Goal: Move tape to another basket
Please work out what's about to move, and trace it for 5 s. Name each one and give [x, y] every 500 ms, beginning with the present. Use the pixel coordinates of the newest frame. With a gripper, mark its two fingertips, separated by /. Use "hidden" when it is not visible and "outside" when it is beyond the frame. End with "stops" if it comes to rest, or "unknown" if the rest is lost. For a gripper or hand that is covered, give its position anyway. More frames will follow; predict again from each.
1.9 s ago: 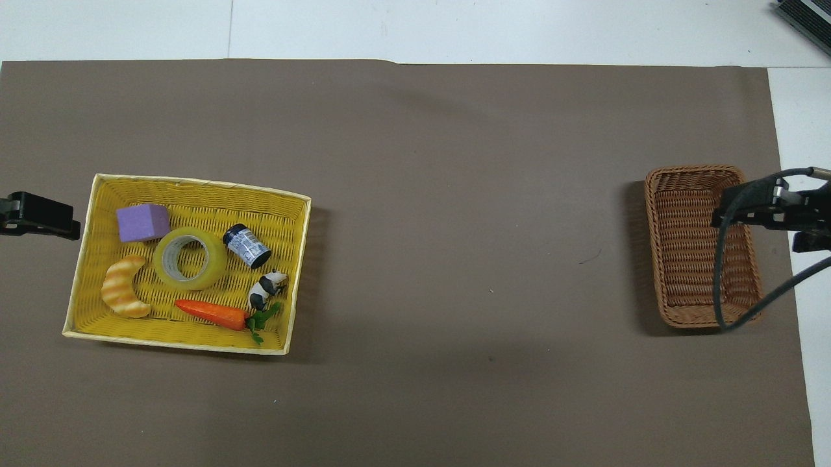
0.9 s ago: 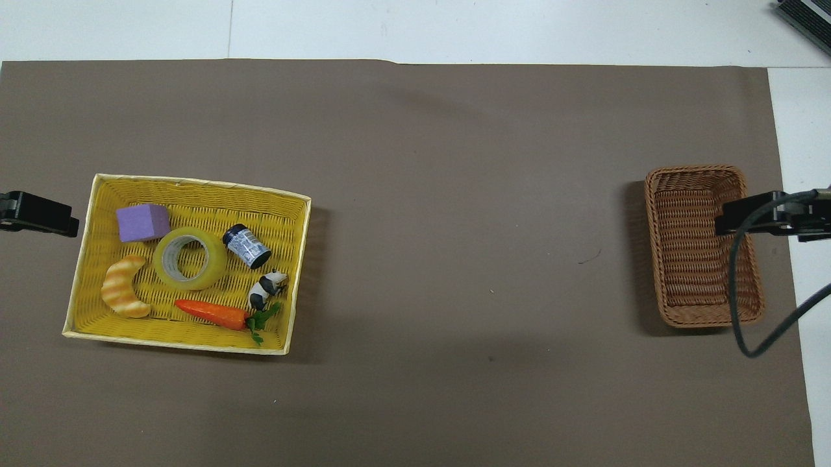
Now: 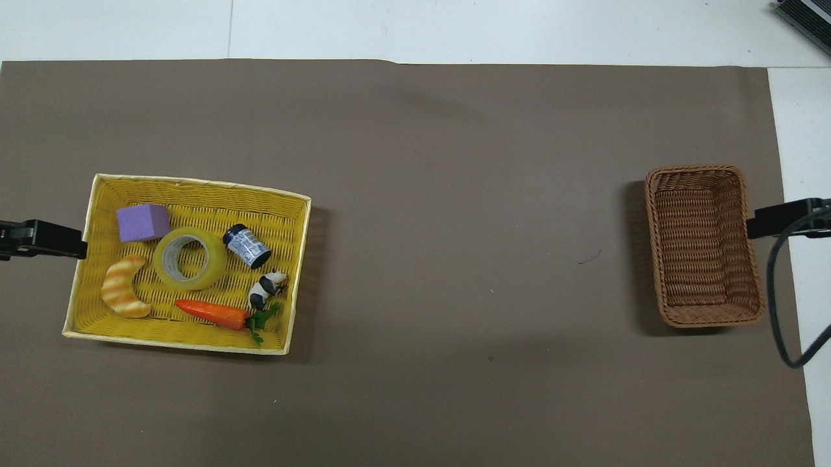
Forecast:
yellow tape roll: [190, 258] [190, 258] [190, 258] [198, 257] [193, 243] [225, 227] [310, 230] [393, 242] [459, 254] [522, 276] [571, 293]
robot's left gripper: [94, 242]/[30, 261] [131, 246]/[86, 269] [171, 260]/[136, 279] [188, 264]/[178, 269] [172, 244]/[161, 248] [197, 223]/[185, 227] [312, 240]/[300, 243] [401, 249]/[389, 252] [485, 267]/[473, 270] [536, 289]/[523, 292] [560, 290]/[547, 293]
robot's right gripper: outside/[756, 228] outside/[756, 228] outside/[756, 228] outside/[756, 228] outside/[756, 228] outside/[756, 228] outside/[763, 229] [767, 237]/[699, 241] [653, 253]/[600, 259] [610, 273]/[566, 274] [599, 276]/[567, 277]

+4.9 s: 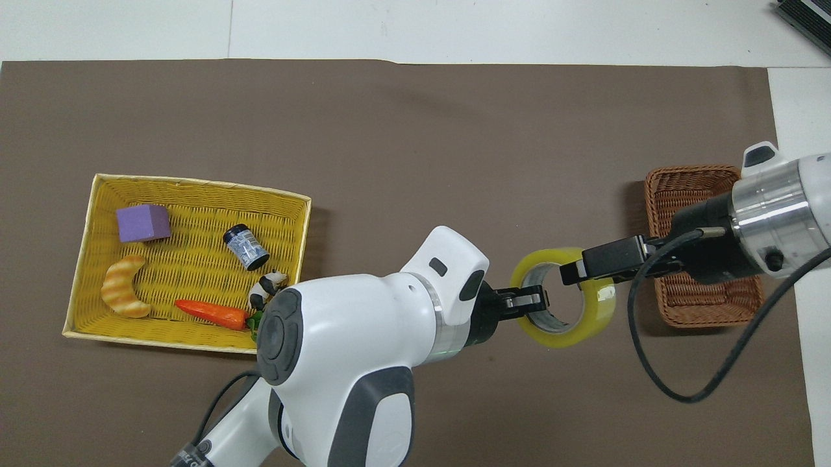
yellow tape roll: [562, 297] [599, 279] [614, 273] [619, 272] [702, 263] [773, 235] [747, 215] [725, 222] [712, 232] [705, 236] [690, 241]
robot's left gripper: [556, 294]/[542, 296] [577, 284]/[552, 291] [572, 265]/[528, 291] [464, 240]/[414, 265] [340, 208]/[286, 225] [194, 202]/[132, 203] [127, 213]/[58, 210] [109, 215]/[39, 213] [101, 220]/[30, 219] [77, 219]/[2, 219] [67, 220]/outside
robot's right gripper: [606, 275]/[566, 277] [592, 277]/[575, 278] [586, 277]/[586, 277] [615, 269]/[615, 269] [748, 263]/[748, 263] [736, 220]/[736, 220] [716, 222]/[716, 222] [698, 233]/[698, 233] [704, 235]/[684, 243] [712, 225]/[663, 235] [733, 210]/[674, 215]

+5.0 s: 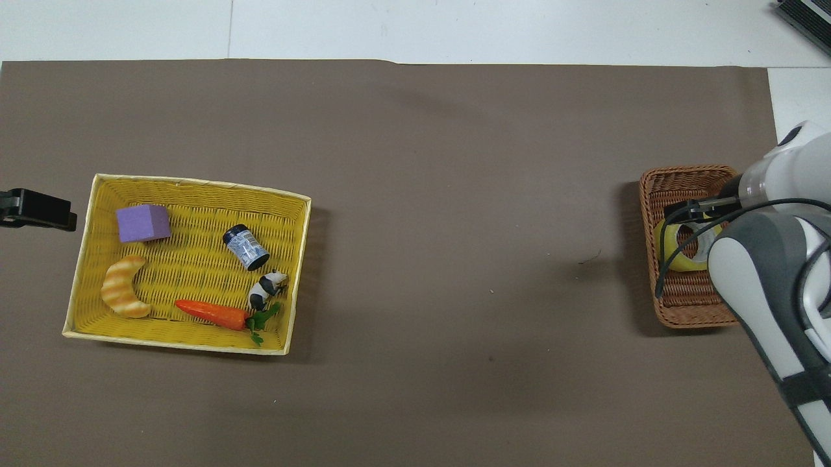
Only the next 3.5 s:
robot's right gripper: [735, 210]/[675, 215] [727, 232]/[659, 219] [783, 243]/[705, 220] outside/[783, 239] [806, 276]/[726, 260] [827, 253]/[746, 245] outside/[766, 257] outside/[757, 249]

